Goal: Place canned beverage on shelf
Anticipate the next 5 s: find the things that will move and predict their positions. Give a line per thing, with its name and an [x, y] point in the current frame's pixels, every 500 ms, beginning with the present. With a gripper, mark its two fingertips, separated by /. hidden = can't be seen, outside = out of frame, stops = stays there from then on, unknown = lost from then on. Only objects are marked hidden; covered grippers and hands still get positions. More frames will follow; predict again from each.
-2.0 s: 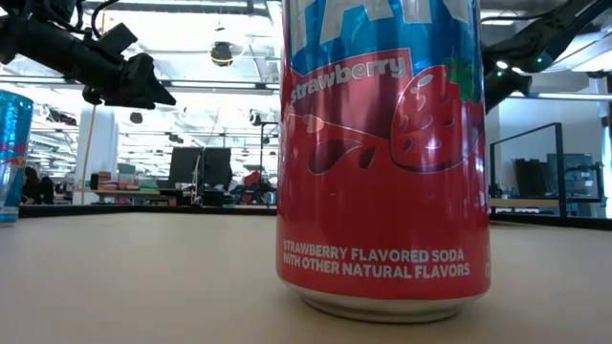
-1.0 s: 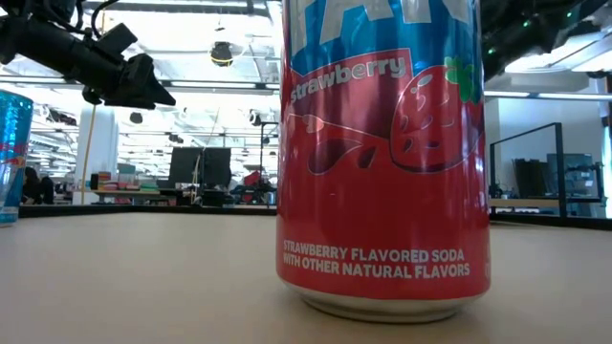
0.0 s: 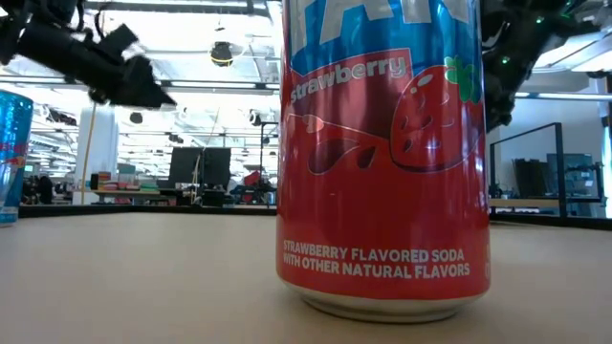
robot's left gripper: [160, 104]/[176, 103] [170, 74]/[185, 73] [179, 70]/[188, 65] stops
robot's right gripper: [454, 163]/[454, 163] [449, 162]/[449, 162] [439, 169]/[439, 169] [439, 174]/[439, 174] [443, 176]/[443, 176] [438, 171]/[438, 171] [433, 169]/[433, 169] [420, 178]/[421, 178] [427, 183]/[427, 182] [439, 176]/[440, 176] [446, 175]/[446, 175]

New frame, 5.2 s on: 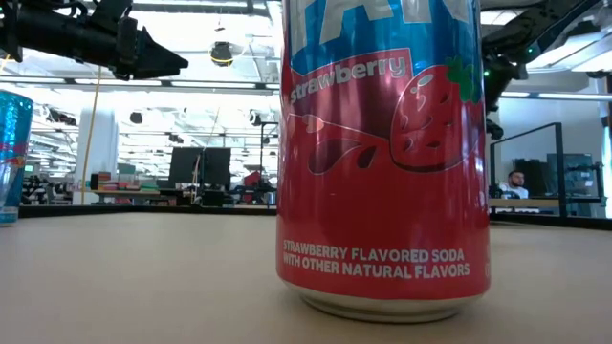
robot's left gripper: [179, 70]/[188, 65] [179, 70]/[188, 65] [179, 70]/[188, 65] [179, 70]/[188, 65] [179, 70]/[188, 65] [179, 71]/[187, 65] [179, 73]/[188, 66] [198, 65]/[201, 41] [259, 83]/[271, 78] [298, 142]/[309, 138] [306, 158]/[316, 154]
robot's right gripper: [441, 171]/[441, 171] [442, 171]/[443, 171] [440, 171]/[440, 171] [377, 85]/[377, 85] [308, 17]/[309, 18] [286, 108]/[288, 112] [313, 111]/[319, 115] [398, 67]/[400, 75] [443, 54]/[440, 66] [461, 68]/[452, 78] [456, 74]/[447, 84]

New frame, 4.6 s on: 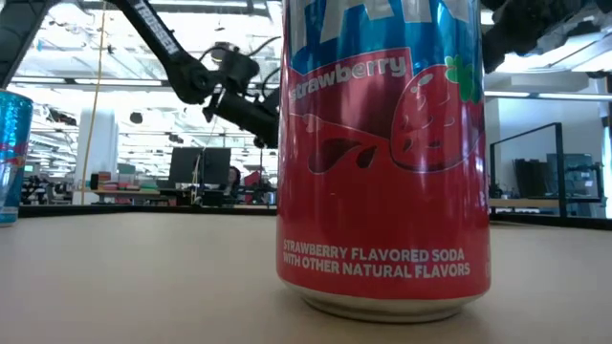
robot's left gripper: [301, 147]/[313, 143] [305, 161]/[315, 156] [297, 172]/[308, 170] [295, 174]/[303, 171] [299, 133]/[297, 126] [381, 104]/[392, 96] [412, 150]/[431, 146] [420, 144]/[435, 141] [407, 117]/[420, 112] [381, 74]/[391, 72] [303, 66]/[308, 70]
robot's right gripper: [462, 72]/[452, 82] [452, 71]/[443, 81] [441, 75]/[434, 83] [437, 78]/[431, 86] [438, 83]/[433, 93] [445, 82]/[438, 91] [445, 88]/[439, 97] [440, 120]/[432, 124] [435, 116]/[426, 121] [442, 119]/[432, 123] [444, 122]/[434, 126]

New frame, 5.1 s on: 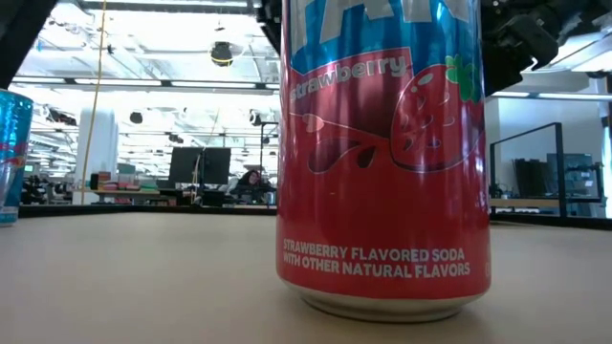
robot's left gripper: [290, 62]/[296, 68] [228, 69]/[238, 72] [229, 81]/[233, 69] [231, 83]/[235, 71] [233, 75]/[238, 62] [233, 75]/[239, 61] [232, 78]/[237, 65] stops
robot's right gripper: [445, 122]/[435, 126] [443, 121]/[433, 125] [432, 112]/[424, 120] [421, 95]/[425, 103] [414, 99]/[417, 108] [414, 91]/[412, 103] [405, 130]/[411, 135] [394, 144]/[405, 147] [393, 152]/[407, 159] [400, 147]/[411, 153] [409, 111]/[412, 116]

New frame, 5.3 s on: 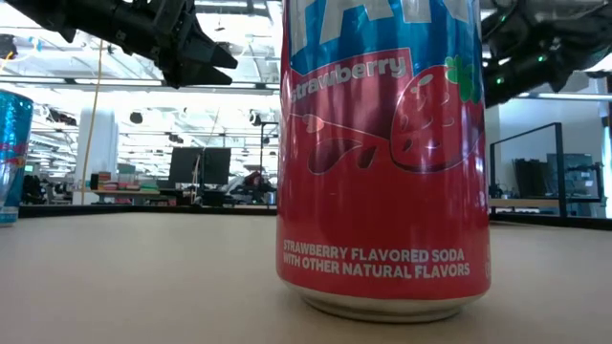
robot's right gripper: [410, 127]/[413, 133] [410, 145]/[415, 150] [406, 126]/[412, 131] [425, 79]/[417, 94] [443, 154]/[443, 153] [435, 163]/[435, 163] [432, 162]/[432, 162] [424, 159]/[424, 159] [418, 152]/[419, 152] [418, 146]/[418, 146] [424, 163]/[424, 163]

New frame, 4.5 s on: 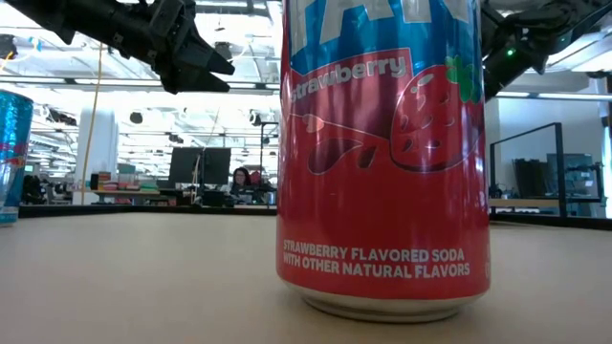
robot's right gripper: [418, 146]/[418, 146] [424, 163]/[424, 163] [414, 160]/[414, 160] [409, 160]/[409, 160] [391, 150]/[391, 150] [391, 159]/[391, 159] [396, 162]/[397, 162] [404, 171]/[405, 171] [418, 171]/[418, 171] [413, 165]/[413, 165] [420, 160]/[420, 160]

